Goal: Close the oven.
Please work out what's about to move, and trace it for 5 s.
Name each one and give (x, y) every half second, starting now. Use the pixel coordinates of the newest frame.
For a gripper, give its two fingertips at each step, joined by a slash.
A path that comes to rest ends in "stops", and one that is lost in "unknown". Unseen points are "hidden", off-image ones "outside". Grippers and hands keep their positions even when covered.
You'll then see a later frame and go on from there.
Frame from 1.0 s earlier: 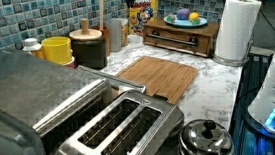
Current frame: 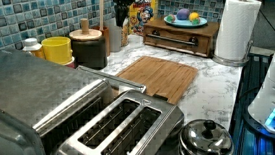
black robot gripper: (119, 25)/(122, 24) (120, 44)/(123, 44) (120, 64)/(123, 64) (121, 80)/(123, 81) (118, 80)/(121, 81) (115, 80)/(118, 82) (114, 81)/(117, 82) (115, 83)/(118, 84) (115, 84)/(118, 85) (115, 84)/(118, 85) (109, 77)/(112, 77)

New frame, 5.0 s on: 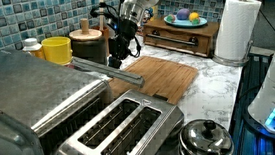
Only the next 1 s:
glass oven door with metal handle: (98, 87) (95, 85) (91, 83)
black robot gripper: (109, 77)/(112, 77) (105, 71)/(108, 72) (95, 66)/(99, 67)

